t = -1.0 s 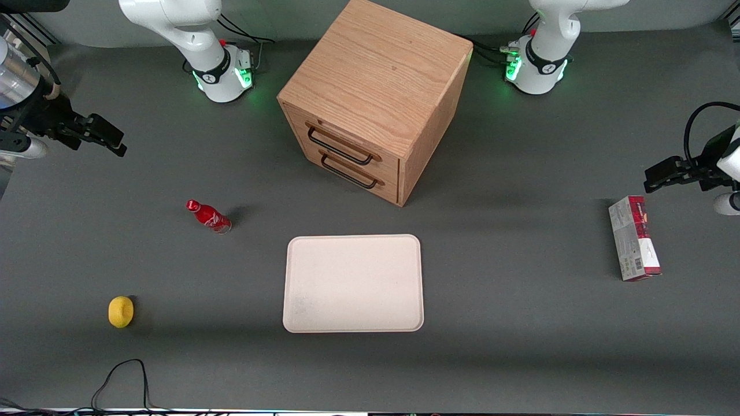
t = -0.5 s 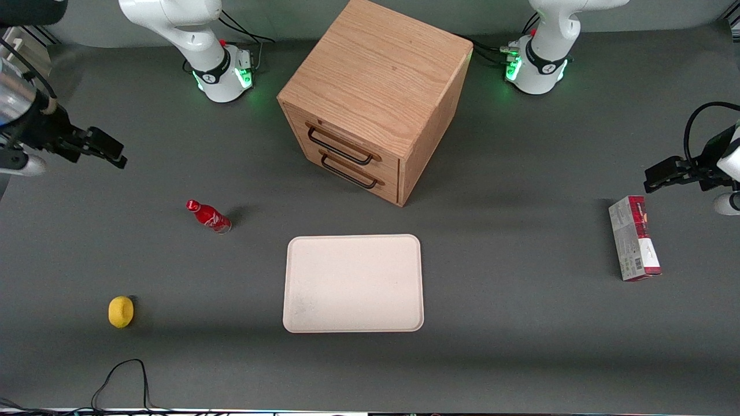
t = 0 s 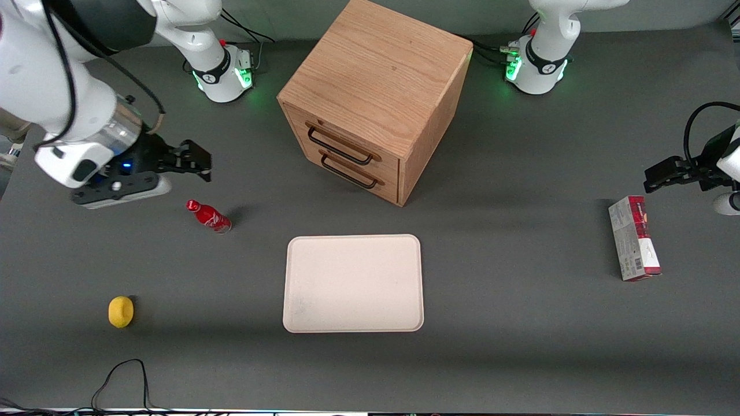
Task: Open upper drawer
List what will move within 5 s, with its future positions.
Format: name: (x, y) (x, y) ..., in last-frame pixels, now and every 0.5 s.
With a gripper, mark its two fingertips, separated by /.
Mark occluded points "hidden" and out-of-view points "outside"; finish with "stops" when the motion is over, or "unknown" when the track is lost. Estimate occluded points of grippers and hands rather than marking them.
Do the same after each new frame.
wooden upper drawer with black handle: (368, 106) (368, 106) (368, 106) (368, 106) (368, 106) (368, 106) (355, 127) (337, 154) (326, 171) (321, 179) (319, 181)
gripper: (163, 188)/(208, 178) (228, 177)/(268, 154) (283, 182)/(306, 148) (315, 177)/(331, 142) (328, 183)/(342, 149) (330, 184)/(344, 151) (310, 206)/(326, 174) (280, 233)/(297, 200) (260, 247)/(279, 213) (227, 266)/(252, 233) (139, 258)/(177, 227)

